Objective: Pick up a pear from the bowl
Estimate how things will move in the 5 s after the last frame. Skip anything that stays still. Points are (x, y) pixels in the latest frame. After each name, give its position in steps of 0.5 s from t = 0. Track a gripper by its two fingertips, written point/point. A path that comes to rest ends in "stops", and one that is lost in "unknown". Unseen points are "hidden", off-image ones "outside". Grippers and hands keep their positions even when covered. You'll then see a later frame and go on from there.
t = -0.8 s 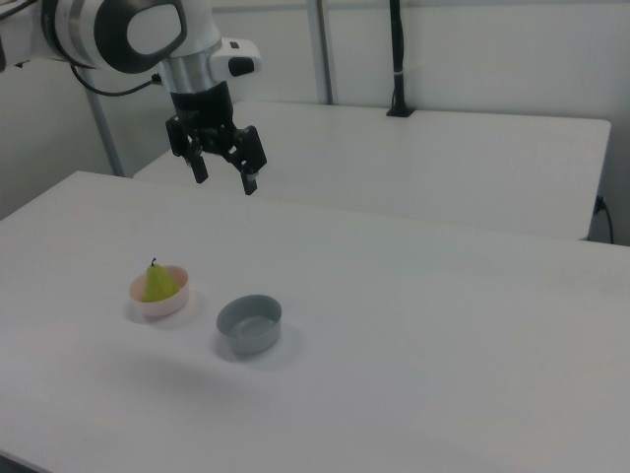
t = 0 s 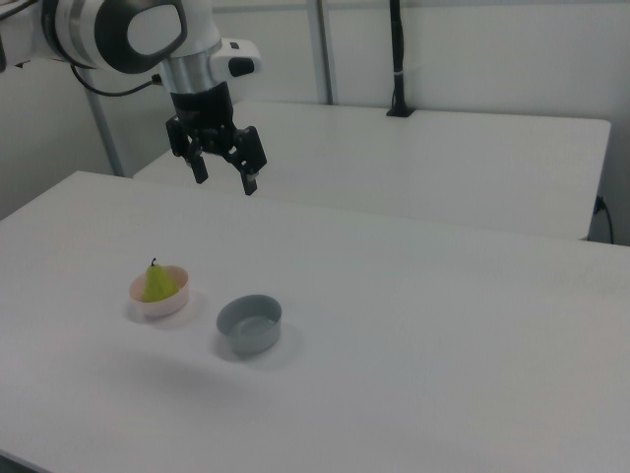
green pear: (159, 286) (159, 286) (159, 286) (159, 286) (159, 286) (159, 286) (158, 286) (157, 283) (157, 261) (157, 240) (173, 235)
gripper: (250, 192)/(206, 182) (246, 191)/(201, 181) (207, 181)/(161, 176) (177, 195)/(130, 192) (168, 234)/(123, 233) (168, 260)/(124, 260) (175, 279)/(134, 279) (175, 288)/(145, 288) (174, 287)/(146, 288) (170, 253)/(142, 253) (182, 219)/(149, 219)

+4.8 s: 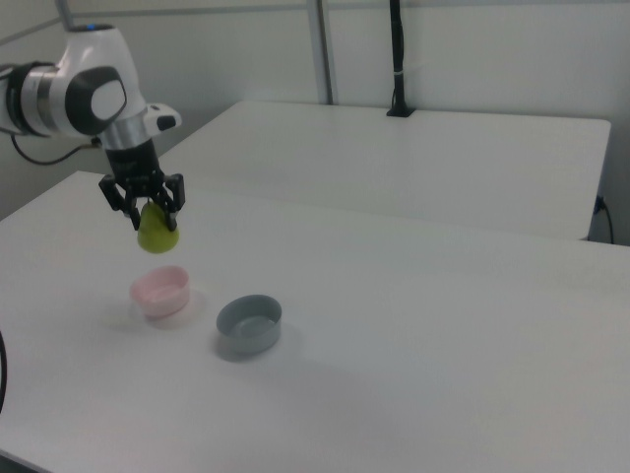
green pear: (157, 229) (191, 243) (224, 258) (286, 316) (320, 346) (346, 367) (368, 385) stops
gripper: (171, 230)/(141, 230) (191, 219)/(156, 220) (243, 254)/(203, 253) (305, 318)/(267, 316) (364, 362)/(327, 357) (381, 382)/(346, 374) (393, 385)/(348, 371) (378, 313)/(325, 300) (311, 224)/(260, 209) (256, 189)/(207, 178) (261, 189)/(212, 179)

